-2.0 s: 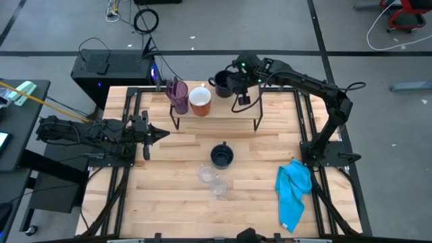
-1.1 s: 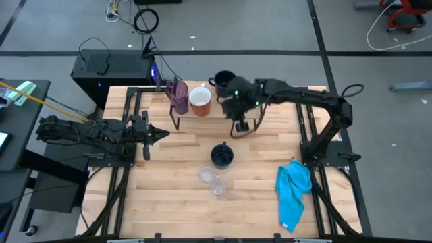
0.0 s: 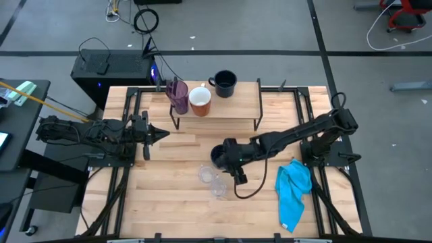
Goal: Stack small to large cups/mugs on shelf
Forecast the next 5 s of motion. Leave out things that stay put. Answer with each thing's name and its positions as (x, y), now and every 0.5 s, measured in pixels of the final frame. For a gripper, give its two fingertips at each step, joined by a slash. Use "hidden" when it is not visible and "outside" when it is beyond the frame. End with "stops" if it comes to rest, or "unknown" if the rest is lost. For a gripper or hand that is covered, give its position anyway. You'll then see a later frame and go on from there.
dark blue mug: (221, 156) (221, 156) (222, 154) (224, 148) stops
robot's right gripper: (223, 171)/(220, 161) (225, 172)/(223, 163) (230, 165)/(228, 157) (233, 156)/(231, 150) (232, 155)/(231, 150) (232, 154)/(231, 149) (230, 153)/(229, 150) (231, 152)/(230, 151) (232, 153)/(229, 150) (215, 154)/(216, 144) (213, 154)/(216, 147)

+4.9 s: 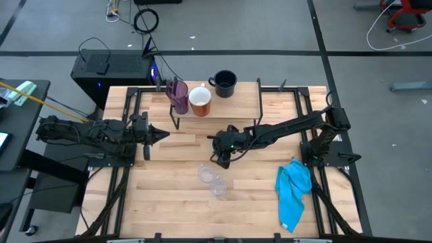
robot's right gripper: (213, 153)/(216, 145) (213, 154)/(216, 148) (215, 152)/(216, 149) (226, 155)/(226, 154) (232, 156)/(231, 155) (235, 157)/(232, 152) (228, 157)/(226, 150) (234, 159)/(230, 152) (235, 157)/(232, 152) (233, 154)/(233, 154) (231, 153)/(231, 153)

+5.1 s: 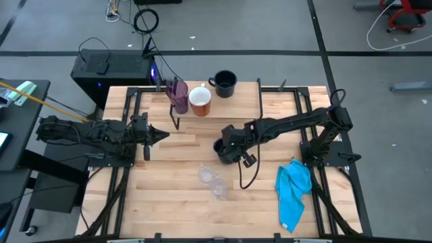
dark blue mug: (225, 151) (224, 152) (220, 145) (219, 144) (219, 144) (220, 142) (219, 142) (219, 141) (221, 140) (221, 138) (226, 120)
robot's right gripper: (230, 152)/(230, 152) (230, 151)/(230, 151) (232, 156)/(232, 156) (220, 156)/(217, 149) (221, 154)/(219, 147) (223, 150)/(222, 149) (223, 152)/(222, 149) (223, 151)/(221, 147) (223, 149)/(223, 149) (224, 145)/(224, 144) (228, 128)/(228, 127)

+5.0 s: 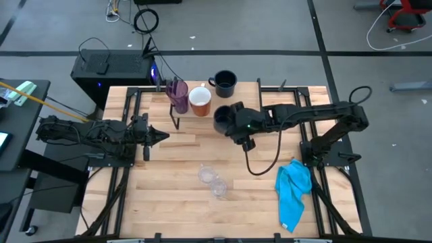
dark blue mug: (226, 120) (225, 109) (225, 107) (225, 104) stops
robot's right gripper: (228, 128)/(228, 127) (227, 117)/(227, 116) (226, 113)/(225, 112) (226, 111)/(225, 109) (226, 111)/(225, 107) (226, 112)/(225, 104) (219, 136)/(217, 126) (217, 178)/(215, 169) (223, 202)/(218, 194) (224, 198)/(221, 192) (223, 193)/(223, 192)

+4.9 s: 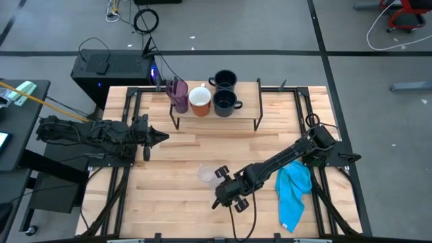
clear plastic cup: (219, 186) (219, 185) (224, 175) (232, 159) hidden hidden hidden hidden hidden hidden hidden
robot's right gripper: (223, 193)/(222, 191) (223, 193)/(223, 193) (225, 185)/(225, 185) (233, 169)/(233, 169) (243, 147)/(243, 147) (246, 123)/(246, 123) (246, 114)/(246, 114) (245, 112)/(245, 112) (242, 111)/(242, 111) (243, 111)/(243, 110) (242, 112)/(244, 108)

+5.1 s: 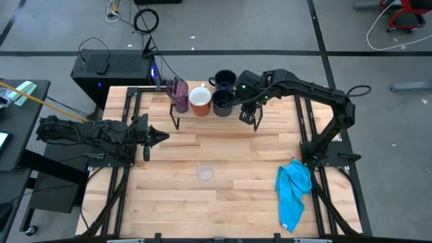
robot's right gripper: (242, 111)/(243, 106) (236, 117)/(238, 111) (221, 141)/(221, 135) (210, 167)/(208, 161) (209, 180)/(206, 174) (202, 176)/(200, 170) (191, 167)/(189, 161) (193, 166)/(191, 161) (199, 164)/(197, 158) (207, 164)/(205, 159) (210, 163)/(208, 158)

